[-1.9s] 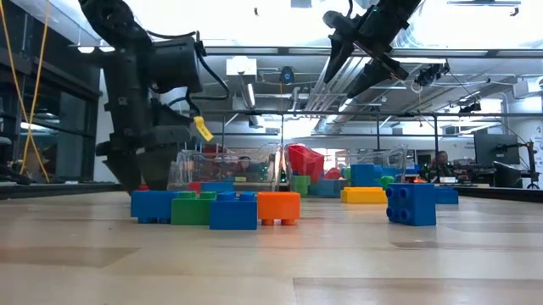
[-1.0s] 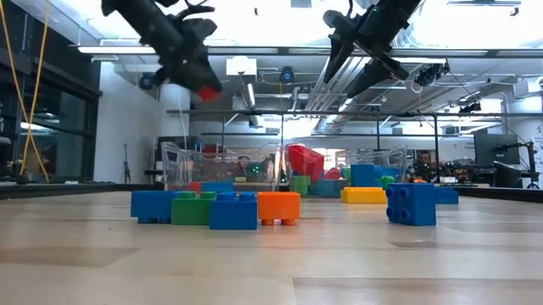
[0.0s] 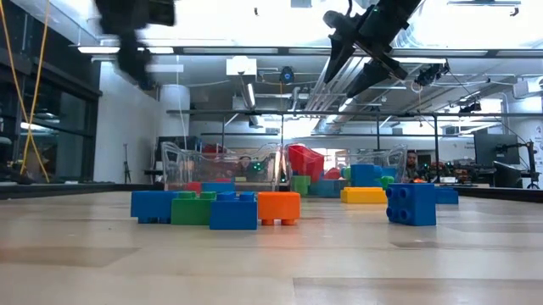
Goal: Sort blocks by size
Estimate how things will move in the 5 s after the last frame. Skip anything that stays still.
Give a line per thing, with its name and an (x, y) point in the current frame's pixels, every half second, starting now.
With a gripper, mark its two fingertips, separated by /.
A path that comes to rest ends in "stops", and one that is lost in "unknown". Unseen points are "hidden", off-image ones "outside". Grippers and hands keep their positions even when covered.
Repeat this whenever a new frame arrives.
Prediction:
green block: hidden hidden hidden hidden hidden (51, 90) (198, 114) (184, 183) (187, 188) stops
robot's left gripper: (150, 91)/(146, 64) outside outside outside outside (88, 85)/(78, 85) (208, 125)/(212, 125) (201, 134)/(213, 129) (217, 53)/(220, 19) outside outside
robot's right gripper: (326, 84)/(347, 98) (326, 84)/(346, 98) (327, 85)/(346, 98) (328, 85)/(347, 99) (328, 85)/(347, 99) (328, 86)/(348, 99) (320, 80)/(342, 95) (319, 79)/(342, 95) (343, 71)/(343, 108) (296, 163)/(291, 175) (274, 159)/(272, 166)

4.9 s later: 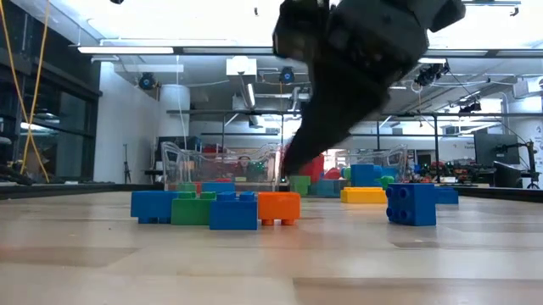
small orange block: (278, 208) (278, 208) (277, 208) (273, 208) (262, 202) (250, 195) (238, 189) stops
yellow block: (364, 195) (364, 195) (364, 195) (364, 195) (364, 195) (364, 195) (364, 195) (365, 195) (365, 195) (366, 196) (268, 121)
blue block: (233, 211) (234, 211) (234, 211) (231, 211) (225, 211) (219, 210) (213, 210) stops
blue block: (154, 207) (154, 207) (154, 207) (152, 207) (146, 206) (141, 206) (135, 206) stops
green block: (193, 208) (193, 208) (193, 208) (191, 208) (186, 208) (180, 208) (175, 208) stops
robot's right gripper: (286, 166)/(285, 174) (255, 196)/(256, 190) (287, 216)/(282, 205) (272, 222)/(271, 217) (247, 132)/(251, 129) (248, 121)/(263, 128) (241, 96)/(261, 110) (362, 141)/(357, 142) (373, 201)/(357, 192) (371, 211)/(367, 207) (248, 117)/(254, 120)

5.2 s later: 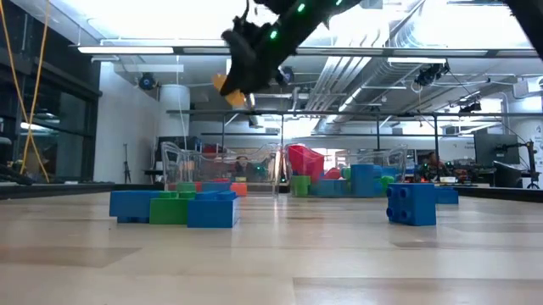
yellow block: (229, 91) (237, 127) (244, 188) (244, 188) (244, 188) (244, 188) (244, 188) (232, 188) stops
long blue block: (441, 195) (441, 195) (441, 195) (441, 195) (402, 180) (336, 156) (271, 132) (255, 186) stops
robot's left gripper: outside outside outside outside outside outside outside outside (70, 76)/(83, 28) outside outside
robot's right gripper: (223, 95)/(231, 98) (223, 112)/(242, 123) (280, 110)/(298, 118) (416, 168)/(455, 172) (417, 205)/(454, 204) (361, 171)/(374, 175) (235, 112)/(246, 119) (238, 106)/(264, 117) (296, 90)/(317, 89) (318, 118)/(334, 112) (321, 129)/(333, 123)

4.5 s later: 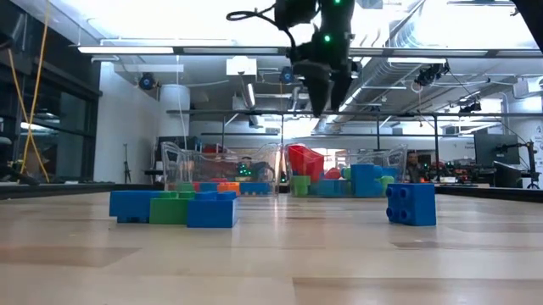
long orange block: hidden hidden hidden (46, 91) (229, 59) (232, 139) (221, 177) stops
blue block: (213, 210) (213, 210) (213, 210) (213, 210) (213, 210) (213, 210) (213, 210) (213, 210) (213, 210) (213, 210) (249, 210)
robot's left gripper: outside outside outside (62, 98)/(72, 97) (234, 59)/(239, 54) (235, 139)/(240, 137) (233, 117)/(248, 101) outside outside outside outside
robot's right gripper: (318, 118)/(334, 112) (321, 129)/(333, 123) (323, 128)/(334, 122) (341, 42)/(361, 53) outside outside/(410, 8) outside/(399, 15) (309, 11)/(335, 46) (255, 138)/(321, 162) (196, 177)/(269, 208) (247, 194)/(319, 210)

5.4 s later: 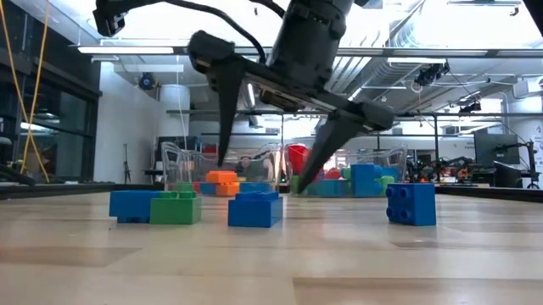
blue block: (255, 210) (255, 210) (294, 209) (305, 210) (306, 150) (232, 108) (260, 168) (268, 180) stops
robot's left gripper: outside outside (165, 1)/outside (166, 1)/outside (165, 1)/outside outside outside outside outside outside (182, 2)/outside
robot's right gripper: (225, 168)/(298, 193) (236, 180)/(304, 201) (271, 209)/(336, 218) (284, 213)/(337, 219) (283, 158)/(306, 162) (223, 102)/(235, 110) (242, 115)/(265, 128) (283, 64)/(306, 88) (395, 135)/(449, 152) (394, 185)/(447, 195) (404, 207)/(445, 211)

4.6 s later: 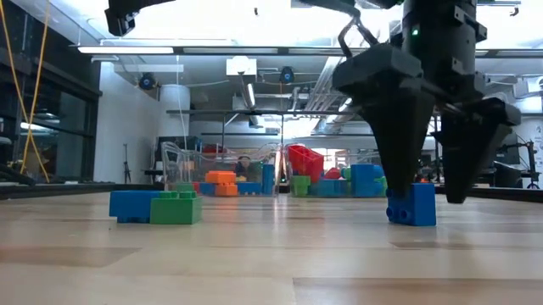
square blue block: (411, 204) (412, 204) (413, 204) (383, 183) (255, 111) (239, 173) (243, 184) (247, 187) stops
blue block: (135, 206) (135, 206) (135, 206) (135, 206) (135, 206) (135, 206) (135, 206) (135, 206) (153, 184) (184, 149) (208, 125)
robot's left gripper: outside (182, 3)/outside (182, 2)/outside (182, 2)/outside outside outside (186, 39)/outside (174, 156)/(145, 149) (168, 209)/(135, 219) (152, 218)/(144, 221) (211, 133)/(215, 132)
robot's right gripper: (397, 197)/(451, 204) (410, 215)/(448, 218) (400, 221)/(424, 221) (407, 218)/(416, 219) (240, 98)/(247, 103) (243, 97)/(259, 112) (313, 99)/(328, 113) (436, 152)/(459, 162) (446, 161)/(469, 172) (441, 160)/(464, 171) (399, 146)/(427, 161)

